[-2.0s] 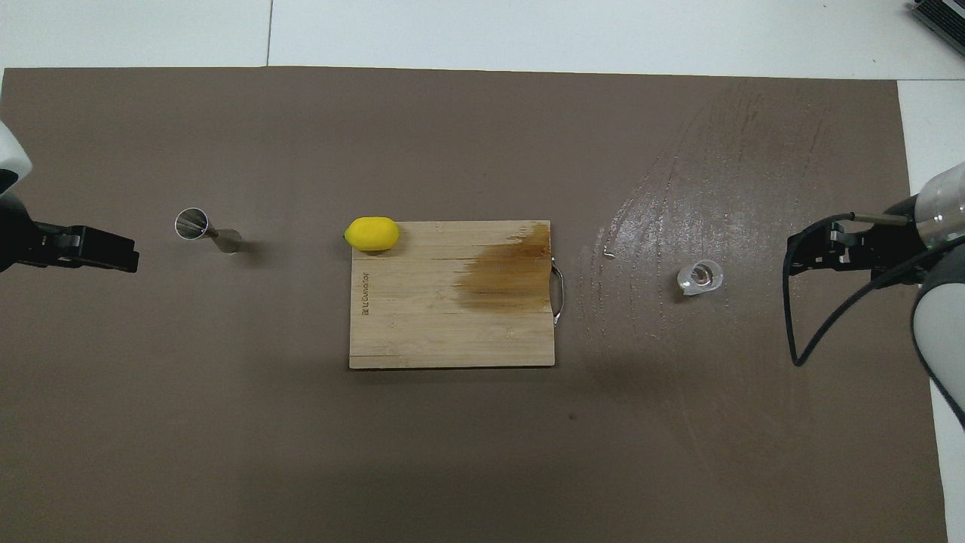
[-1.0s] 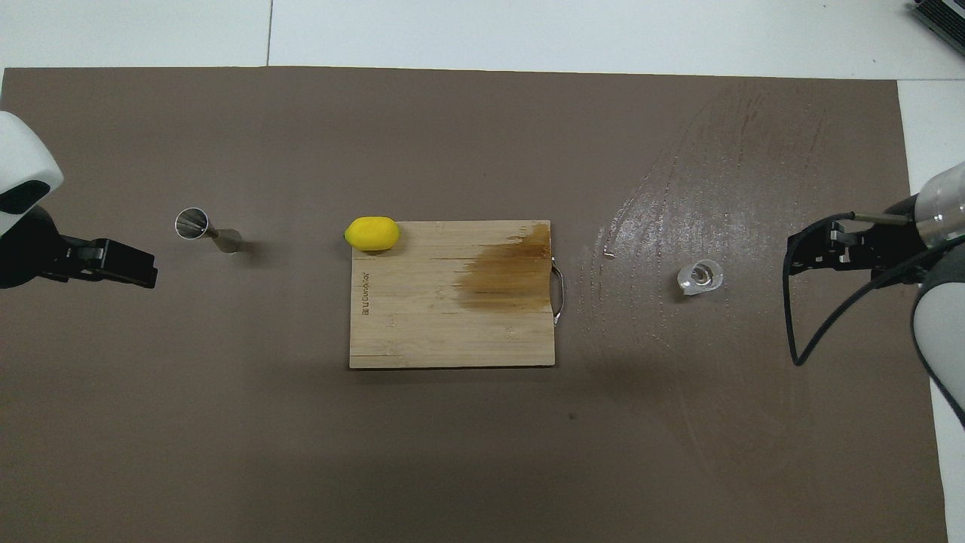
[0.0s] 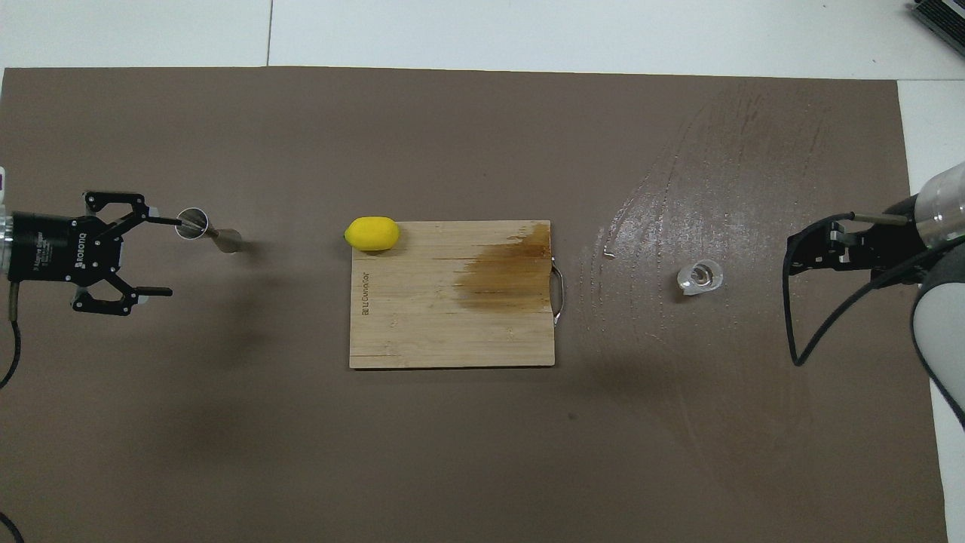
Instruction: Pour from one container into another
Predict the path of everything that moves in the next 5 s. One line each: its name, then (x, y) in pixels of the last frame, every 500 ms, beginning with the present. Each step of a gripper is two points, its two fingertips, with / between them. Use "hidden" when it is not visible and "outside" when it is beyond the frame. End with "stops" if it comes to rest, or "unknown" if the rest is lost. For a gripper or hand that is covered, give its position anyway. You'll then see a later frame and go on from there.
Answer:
steel jigger: (208, 231) (208, 231) (208, 231) (208, 231) (208, 231) (208, 231) (239, 222) (304, 199) (436, 223) (509, 249) (514, 251)
robot's left gripper: (178, 226)/(168, 290) (141, 198)/(172, 251) (149, 214)/(183, 255) (160, 210)/(196, 246) (172, 210)/(206, 241) (185, 213)/(205, 232) (208, 207)/(226, 229) (283, 176)/(298, 202) (425, 198)/(443, 223) (508, 232)/(525, 257) (507, 232)/(524, 257)
robot's right gripper: (872, 278)/(792, 266) (872, 278)/(792, 266) (872, 278)/(792, 266) (872, 278)/(792, 266) (872, 278)/(792, 266) (872, 278)/(792, 266) (872, 278)/(792, 266) (872, 278)/(792, 266) (871, 259)/(792, 251) (863, 255)/(786, 248) (847, 257)/(789, 209)

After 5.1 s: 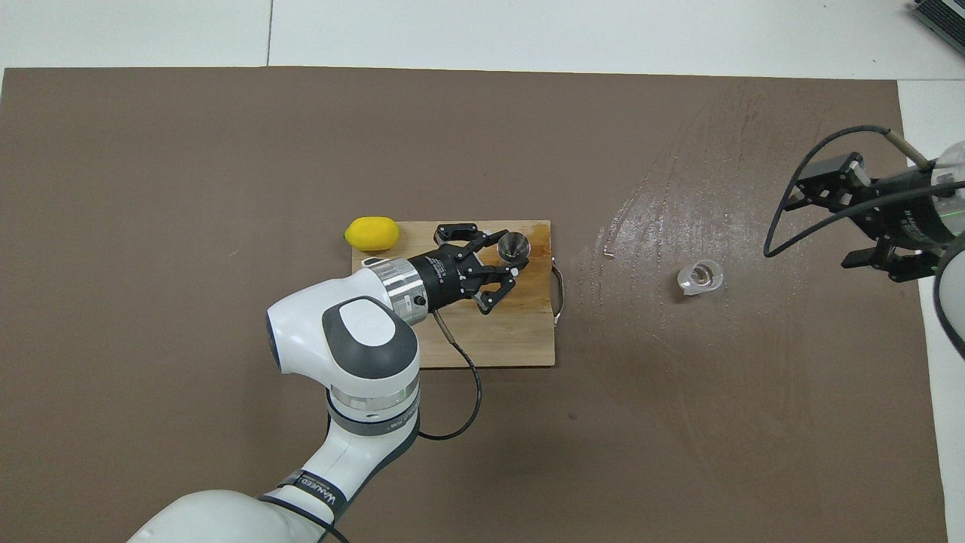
small clear glass cup: (700, 278) (700, 278) (700, 278) (700, 278) (700, 278) (700, 278) (700, 277) (692, 270) (668, 251) (600, 224) (559, 210)
robot's left gripper: (507, 232)/(524, 256) (502, 230)/(526, 262) (493, 215)/(528, 262) (398, 133)/(438, 194) (261, 41)/(295, 119) (193, 77)/(182, 146) (121, 192)/(49, 219) (92, 260)/(7, 260) (109, 267)/(25, 263) (106, 273)/(22, 270) (116, 274)/(31, 270)
robot's right gripper: (844, 257)/(790, 205) (810, 268)/(785, 207) (754, 278)/(743, 230) (727, 302)/(718, 258) (704, 304)/(698, 256) (689, 303)/(684, 258) (692, 303)/(688, 260) (688, 290)/(686, 263) (651, 269)/(650, 240) (591, 247)/(591, 216) (561, 233)/(560, 202)

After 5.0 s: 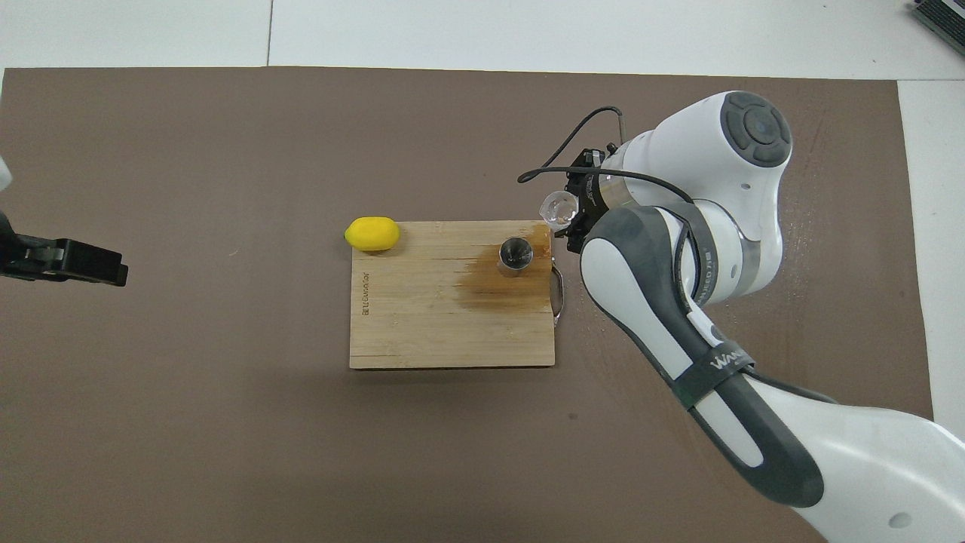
small clear glass cup: (559, 210) (547, 225) (541, 237) hidden hidden hidden hidden (531, 246) (533, 239) (575, 219) (647, 224)
robot's right gripper: (561, 233)/(560, 202) (555, 246)/(552, 215) (555, 251)/(548, 220) (560, 253)/(549, 223) (558, 255)/(545, 226) (550, 255)/(538, 226) (546, 253)/(535, 223) (544, 255)/(534, 225) (546, 251)/(538, 220) (576, 243)/(572, 212) (637, 241)/(636, 212)

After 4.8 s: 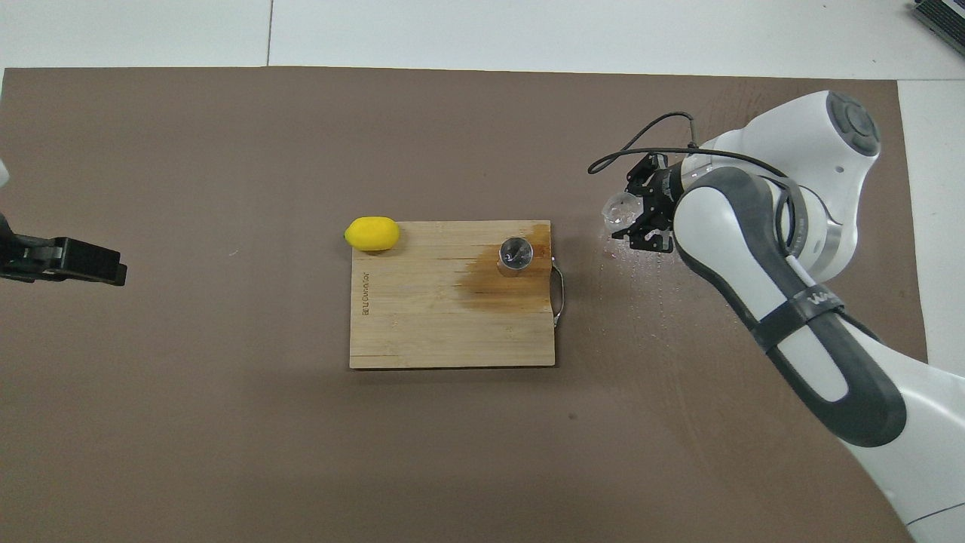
small clear glass cup: (624, 211) (695, 252) (710, 268) stops
robot's right gripper: (616, 234)/(614, 205) (685, 270)/(682, 243) (702, 289)/(698, 254) (730, 296)/(724, 244) (743, 304)/(713, 258) (754, 282)/(704, 255) (811, 253)/(743, 236) (861, 249)/(782, 238) (864, 265)/(783, 257) stops

